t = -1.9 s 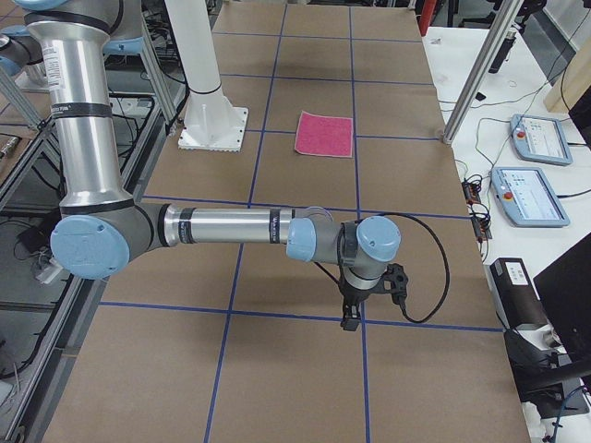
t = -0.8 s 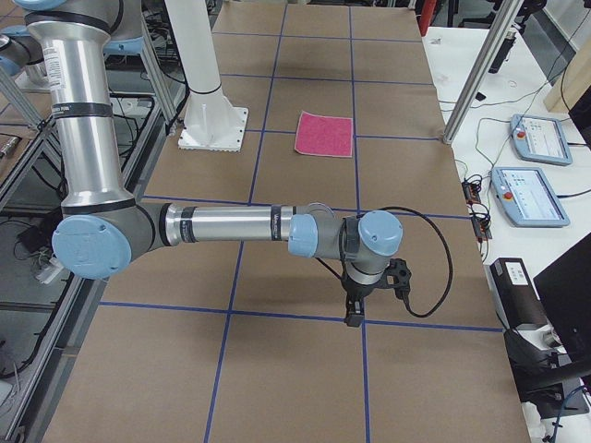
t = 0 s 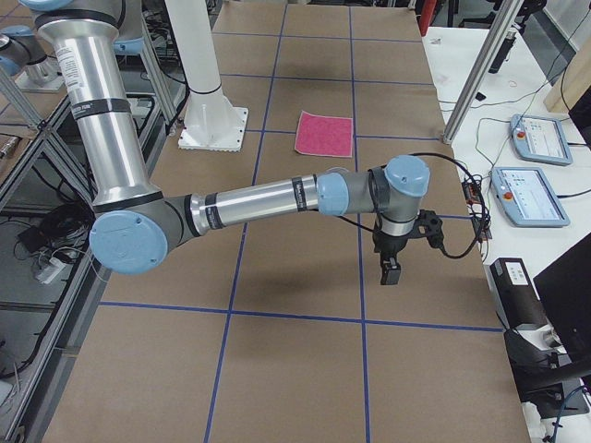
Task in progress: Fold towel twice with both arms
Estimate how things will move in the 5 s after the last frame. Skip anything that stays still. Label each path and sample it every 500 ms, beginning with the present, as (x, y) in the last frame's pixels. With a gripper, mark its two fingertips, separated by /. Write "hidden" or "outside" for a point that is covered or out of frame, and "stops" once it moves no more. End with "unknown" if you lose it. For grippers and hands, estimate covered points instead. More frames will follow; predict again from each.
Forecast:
robot's left gripper: outside (367, 7)/(368, 16) (351, 41)/(357, 49) (334, 70)/(340, 76) (320, 88)/(325, 94) (309, 100)/(313, 107) (308, 104)/(312, 110) (308, 107)/(310, 110) (306, 108)/(307, 111) stops
robot's right gripper: (385, 242)/(391, 270) (385, 198)/(383, 220) (370, 174)/(367, 197) (359, 159)/(354, 183) (353, 150)/(350, 175) (345, 145)/(343, 169) (341, 140)/(340, 165) stops

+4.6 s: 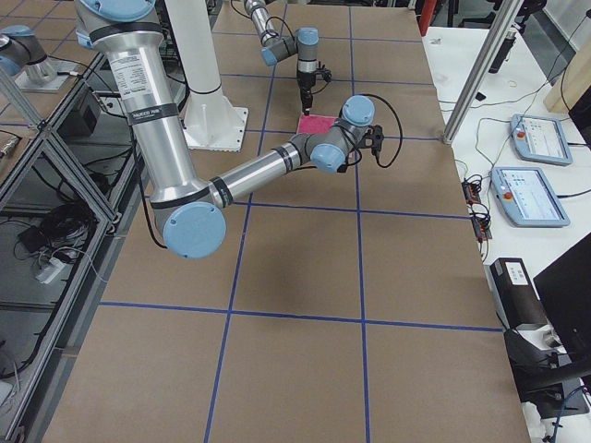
robot's right gripper: (341, 141)/(339, 165) (341, 141)/(339, 165) (341, 141)/(339, 165) (340, 142)/(339, 166) (341, 141)/(339, 166) (340, 143)/(339, 167) (338, 146)/(337, 170) (334, 142)/(331, 166) (324, 131)/(318, 153) (313, 129)/(306, 149) (310, 130)/(303, 148)

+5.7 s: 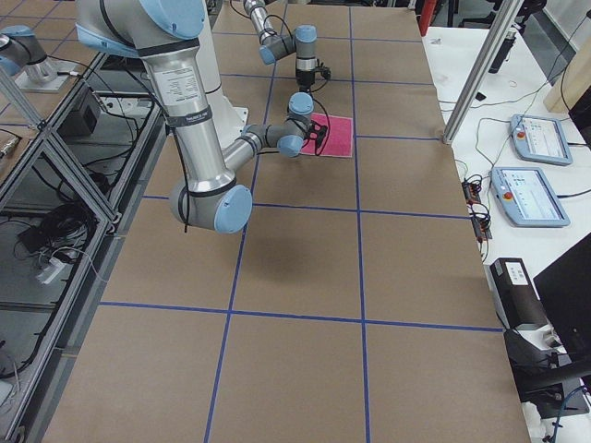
robot's left gripper: (305, 109)/(305, 109) (305, 109)/(305, 109) (305, 109)/(305, 109) (305, 108)/(305, 108) (304, 103)/(304, 103) (307, 100)/(307, 100) (318, 95)/(318, 95) (321, 97)/(321, 97) (326, 101)/(326, 101) (331, 102)/(331, 102) (333, 103)/(333, 103)
robot's right gripper: (301, 137)/(295, 151) (298, 139)/(294, 151) (298, 144)/(295, 150) (298, 145)/(298, 145) (300, 135)/(300, 135) (304, 132)/(303, 132) (310, 134)/(310, 134) (317, 139)/(317, 139) (326, 140)/(326, 140) (330, 139)/(330, 139) (332, 143)/(332, 143)

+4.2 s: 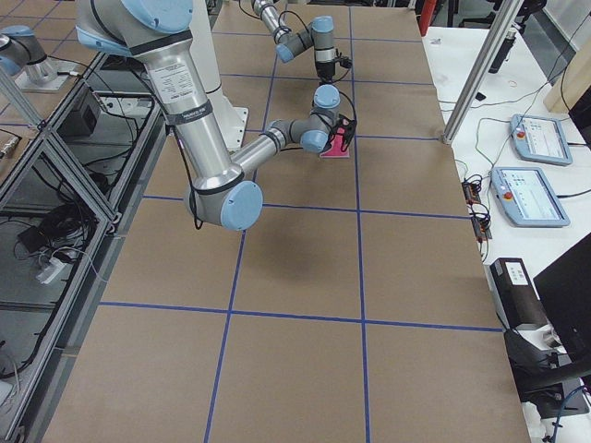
robot's left gripper: (329, 102)/(329, 102) (333, 103)/(333, 103) (334, 104)/(334, 104) (334, 105)/(334, 105) (335, 106)/(335, 106) (335, 106)/(335, 106) (335, 107)/(335, 107) (333, 105)/(338, 108) (332, 102)/(341, 107) (334, 106)/(343, 111) (335, 110)/(344, 115)
robot's right gripper: (328, 139)/(328, 139) (331, 140)/(331, 140) (333, 144)/(333, 144) (333, 141)/(333, 141) (334, 140)/(334, 140) (337, 147)/(337, 147) (338, 147)/(338, 147) (341, 141)/(336, 150) (344, 135)/(335, 153) (351, 135)/(342, 154) (358, 140)/(348, 160)

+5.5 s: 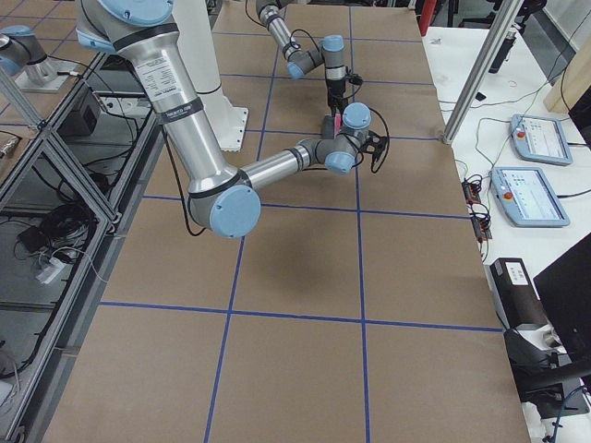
robot's left gripper: (334, 113)/(343, 118) (333, 114)/(342, 120) (335, 117)/(344, 123) (337, 120)/(346, 126) (339, 122)/(348, 127) (342, 125)/(351, 130) (344, 127)/(353, 133) (345, 128)/(354, 133) (354, 121)/(364, 126) (366, 105)/(377, 109) (369, 88)/(380, 91)
robot's right gripper: (359, 143)/(349, 163) (359, 144)/(349, 164) (359, 145)/(349, 165) (358, 146)/(349, 166) (359, 147)/(349, 167) (360, 149)/(350, 169) (359, 150)/(350, 170) (359, 154)/(350, 175) (359, 152)/(349, 172) (349, 142)/(341, 163) (336, 135)/(329, 154)

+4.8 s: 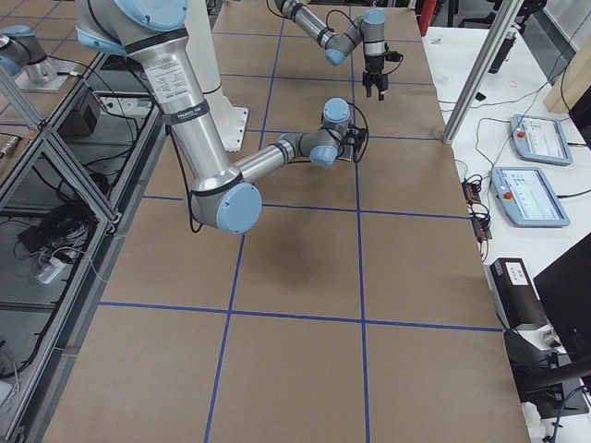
robot's right gripper: (341, 136)/(333, 156) (335, 136)/(327, 154) (334, 137)/(327, 153) (332, 140)/(327, 153) (332, 142)/(327, 153) (331, 145)/(328, 152) stops

